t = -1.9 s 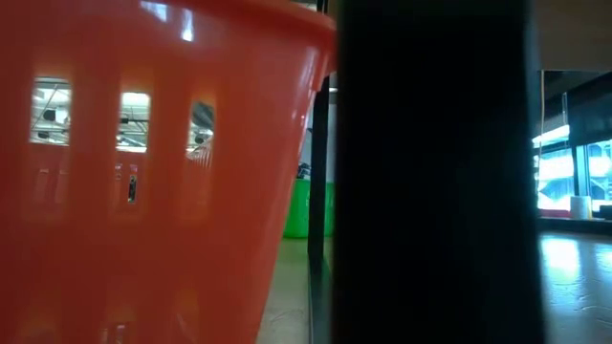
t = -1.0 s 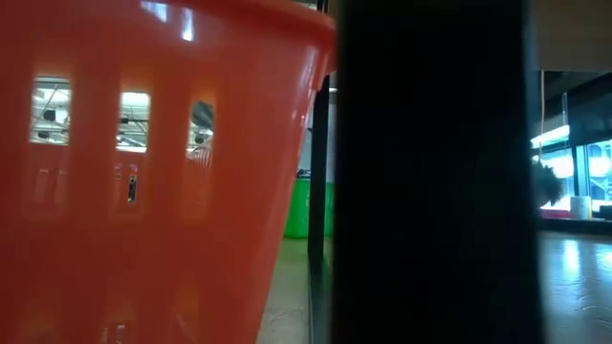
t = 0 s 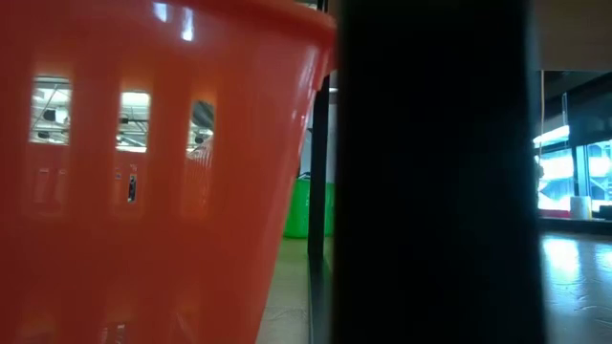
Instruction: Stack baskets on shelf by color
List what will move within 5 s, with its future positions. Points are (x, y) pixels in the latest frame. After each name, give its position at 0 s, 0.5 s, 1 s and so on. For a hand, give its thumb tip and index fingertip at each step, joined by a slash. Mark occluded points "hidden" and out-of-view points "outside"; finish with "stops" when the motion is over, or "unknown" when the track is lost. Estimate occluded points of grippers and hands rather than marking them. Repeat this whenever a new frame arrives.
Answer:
human hand: outside (571, 193)/(579, 194) (576, 200)/(583, 201) (581, 208)/(589, 210) (587, 216)/(595, 219) (578, 206)/(584, 209) outside outside outside outside outside

